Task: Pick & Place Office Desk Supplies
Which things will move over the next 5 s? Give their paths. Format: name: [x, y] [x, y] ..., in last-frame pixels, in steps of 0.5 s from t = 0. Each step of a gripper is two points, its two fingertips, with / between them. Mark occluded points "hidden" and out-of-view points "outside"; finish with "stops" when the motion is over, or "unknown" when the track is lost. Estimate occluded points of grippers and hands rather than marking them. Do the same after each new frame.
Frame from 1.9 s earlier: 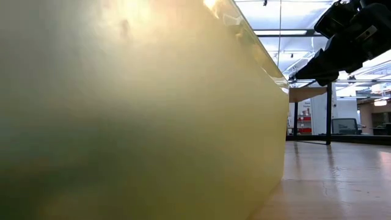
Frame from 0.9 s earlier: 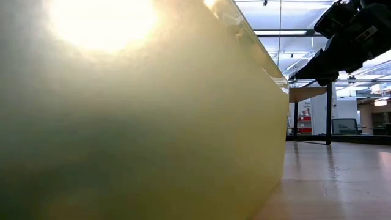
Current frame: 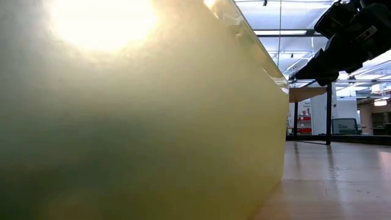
robot's left gripper: outside outside/[6, 27] outside outside outside outside outside outside outside [20, 131]/[14, 131] [58, 130]/[58, 130]

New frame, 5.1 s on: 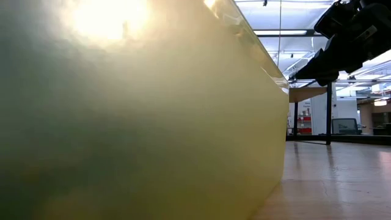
robot's left gripper: [67, 130]/[66, 130] [109, 123]/[108, 123] [152, 114]/[152, 114] [164, 108]/[164, 108] [180, 90]/[180, 90] [195, 64]/[195, 64] [212, 46]/[212, 46] [208, 61]/[208, 61] [191, 73]/[191, 73] [183, 78]/[184, 78] [183, 79]/[185, 77]

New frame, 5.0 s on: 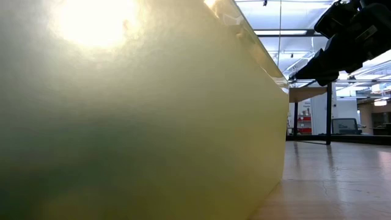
robot's left gripper: [183, 79]/[185, 77] [181, 79]/[189, 75] [183, 75]/[191, 70] [179, 66]/[187, 61] [165, 51]/[173, 47] [118, 60]/[121, 58] [50, 80]/[53, 79] [63, 78]/[64, 74] outside outside outside

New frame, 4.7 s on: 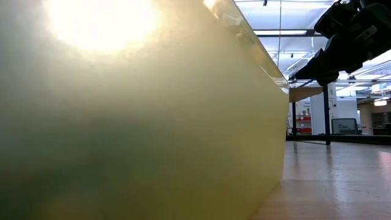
robot's left gripper: outside outside outside outside outside outside outside [21, 126]/[21, 126] [118, 117]/[118, 117] [138, 107]/[138, 107] [160, 105]/[160, 105]

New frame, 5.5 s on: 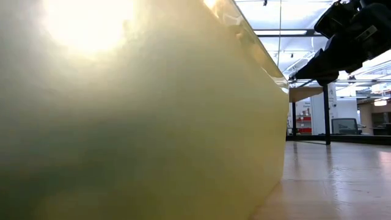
robot's left gripper: [187, 112]/[188, 112] [204, 113]/[205, 113] [194, 125]/[195, 125] [190, 127]/[200, 122] [194, 108]/[205, 102] [183, 71]/[191, 66] [213, 43]/[214, 39] [193, 37]/[193, 35] [152, 31]/[149, 30] [121, 28]/[117, 27] [102, 21]/[97, 20]

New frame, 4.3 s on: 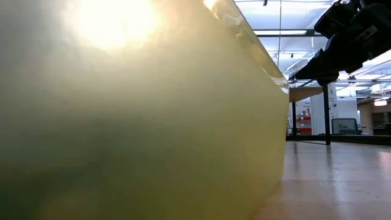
robot's left gripper: [132, 29]/[128, 27] [109, 24]/[104, 23] [96, 21]/[90, 20] [97, 28]/[92, 28] [98, 32]/[92, 33] [97, 48]/[90, 49] [97, 49]/[90, 50] [93, 64]/[86, 66] [89, 77]/[81, 80] stops
robot's right gripper: [299, 75]/[297, 77] [299, 75]/[297, 77] [299, 75]/[297, 77] [299, 75]/[297, 77] [299, 75]/[297, 77] [299, 75]/[297, 77] [299, 75]/[297, 77] [297, 69]/[295, 71] [286, 41]/[285, 45] [272, 56]/[272, 58] [266, 87]/[264, 87]

